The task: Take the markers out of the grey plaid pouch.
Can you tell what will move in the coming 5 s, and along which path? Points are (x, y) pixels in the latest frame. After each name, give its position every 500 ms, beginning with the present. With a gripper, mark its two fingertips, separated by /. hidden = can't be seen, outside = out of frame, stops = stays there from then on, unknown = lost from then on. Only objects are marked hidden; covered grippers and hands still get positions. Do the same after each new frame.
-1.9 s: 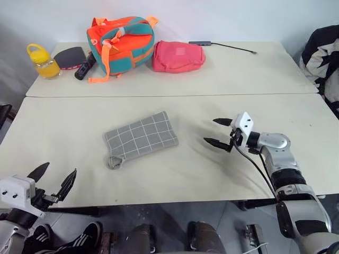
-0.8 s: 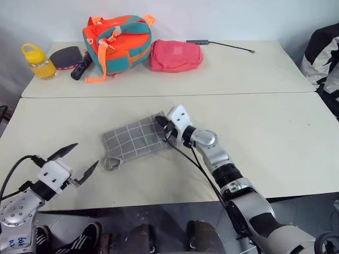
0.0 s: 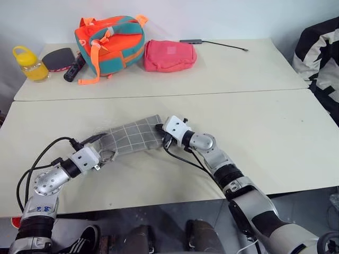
grey plaid pouch: (131, 137) (133, 134) (151, 127) (163, 126) (163, 127) (155, 128) (153, 128) (160, 129) (168, 129) (171, 129) (174, 130)
left gripper: (107, 133)/(115, 152) (110, 137)/(112, 145) (129, 131)/(132, 137) (143, 130)/(147, 140) (144, 130)/(147, 137) (135, 132)/(136, 137) (130, 134)/(131, 139) (135, 133)/(137, 138) (144, 131)/(146, 137) (148, 132)/(150, 137) (152, 133)/(153, 138)
right gripper: (155, 125)/(156, 130) (159, 121)/(157, 126) (163, 112)/(154, 128) (155, 125)/(146, 139) (153, 132)/(150, 137) (182, 123)/(181, 125) (201, 119)/(198, 125) (194, 123)/(191, 128) (179, 128)/(179, 132) (178, 129)/(177, 132) (176, 129)/(175, 133)

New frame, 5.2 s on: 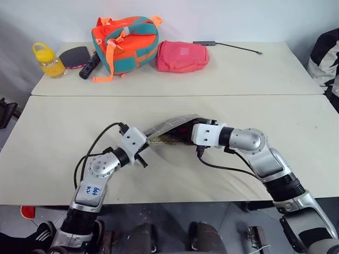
grey plaid pouch: (176, 130) (187, 132) (196, 133) (202, 135) (202, 141) (203, 143) (204, 143) (202, 144) (206, 144) (208, 143) (208, 141)
left gripper: (154, 133)/(155, 138) (162, 140)/(163, 145) (174, 144)/(176, 148) (185, 147)/(186, 149) (188, 153)/(190, 156) (187, 153)/(189, 157) (188, 153)/(189, 156) (186, 153)/(188, 156) (189, 152)/(191, 155) (189, 150)/(191, 153) (188, 147)/(190, 150)
right gripper: (175, 129)/(174, 134) (179, 132)/(178, 137) (183, 135)/(182, 140) (191, 137)/(191, 142) (192, 136)/(193, 142) (192, 142)/(193, 148) (192, 142)/(193, 148) (188, 145)/(189, 150) (193, 145)/(195, 150) (196, 142)/(197, 148) (194, 140)/(195, 146)

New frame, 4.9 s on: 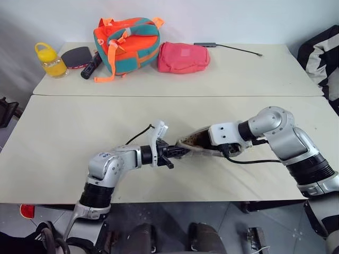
grey plaid pouch: (209, 142) (206, 140) (207, 139) (208, 135) (197, 124) (195, 124) (194, 125) (195, 127) (199, 135) (194, 142) (192, 143)
black marker with red cap: hidden hidden hidden hidden (202, 126) (217, 116) (232, 123) (235, 126) hidden hidden hidden
left gripper: (189, 148)/(190, 151) (186, 146)/(188, 149) (186, 146)/(188, 148) (184, 143)/(186, 147) (174, 134)/(175, 138) (172, 136)/(174, 139) (171, 137)/(173, 141) (172, 139)/(174, 142) (176, 145)/(178, 148) (170, 150)/(172, 154) (171, 151)/(173, 154)
right gripper: (194, 141)/(195, 147) (192, 139)/(193, 146) (193, 138)/(193, 142) (193, 134)/(193, 138) (209, 123)/(208, 130) (218, 114)/(217, 121) (231, 122)/(228, 128) (242, 93)/(239, 99) (200, 121)/(199, 128) (189, 136)/(190, 143) (184, 140)/(185, 146)

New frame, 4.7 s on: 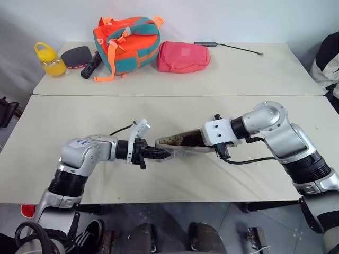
grey plaid pouch: (193, 144) (192, 142) (191, 140) (192, 141) (197, 145) (195, 146) (196, 149) (199, 151) (201, 152) (202, 152) (193, 140)
left gripper: (169, 151)/(171, 155) (173, 151)/(174, 154) (176, 150)/(177, 153) (176, 151)/(178, 155) (174, 153)/(176, 157) (171, 153)/(173, 157) (173, 154)/(175, 158) (176, 155)/(178, 159) (179, 156)/(181, 159) (180, 158)/(182, 162) (171, 148)/(173, 151)
right gripper: (187, 139)/(188, 145) (182, 141)/(184, 147) (177, 143)/(179, 149) (181, 142)/(183, 148) (192, 142)/(193, 150) (188, 137)/(189, 146) (186, 143)/(187, 151) (186, 149)/(187, 156) (186, 150)/(188, 157) (188, 149)/(189, 155) (189, 132)/(188, 140)

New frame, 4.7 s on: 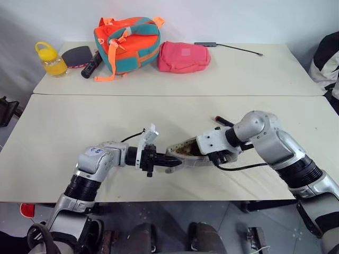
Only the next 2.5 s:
grey plaid pouch: (202, 152) (186, 131) (171, 111) (152, 103) (143, 115) (140, 121)
green highlighter: hidden hidden (187, 91) (203, 111) (204, 126) (205, 132)
left gripper: (180, 159)/(182, 162) (165, 140)/(167, 144) (150, 121)/(151, 125) (127, 113)/(132, 119) (120, 123)/(131, 137) (115, 131)/(131, 147)
right gripper: (189, 148)/(190, 154) (189, 121)/(188, 131) (189, 94)/(186, 108) (202, 104)/(197, 118) (204, 118)/(198, 137) (207, 119)/(198, 139)

